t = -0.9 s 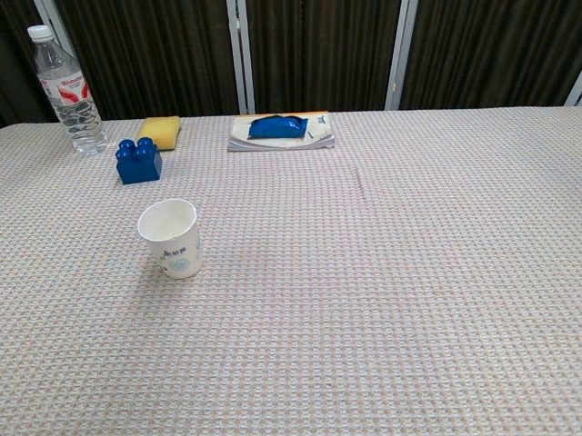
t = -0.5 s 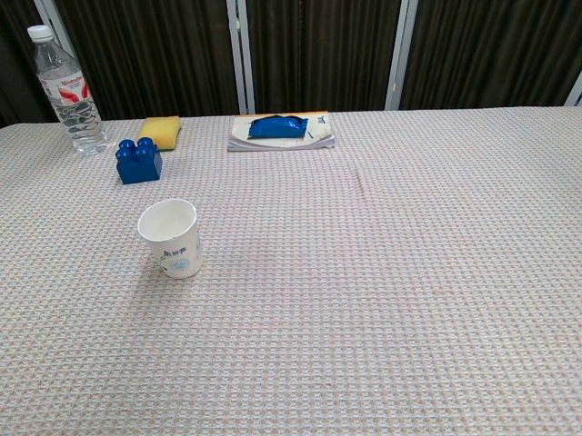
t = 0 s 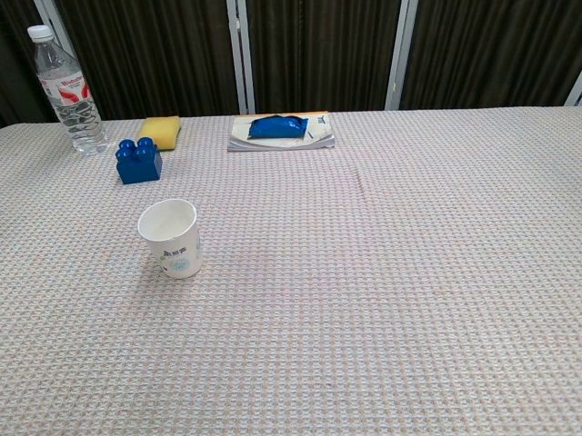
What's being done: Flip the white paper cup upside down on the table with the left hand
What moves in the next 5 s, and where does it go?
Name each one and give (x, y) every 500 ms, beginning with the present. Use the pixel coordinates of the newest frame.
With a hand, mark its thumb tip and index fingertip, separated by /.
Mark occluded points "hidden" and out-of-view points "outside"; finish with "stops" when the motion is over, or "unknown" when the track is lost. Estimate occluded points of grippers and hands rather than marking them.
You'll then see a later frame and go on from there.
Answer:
white paper cup: (172, 238) (172, 238) (172, 238) (171, 240) (179, 232) (162, 233) (139, 241) (137, 242) (142, 240) (181, 213) (180, 232)
left robot hand: outside (92, 229)/(125, 148) (129, 242)/(160, 169) (162, 254)/(182, 199) (176, 243)/(185, 198) (155, 248)/(166, 204) (127, 262)/(146, 211) (138, 264)/(158, 210) (153, 260)/(164, 217) (198, 231)/(194, 185) (193, 248)/(186, 197)

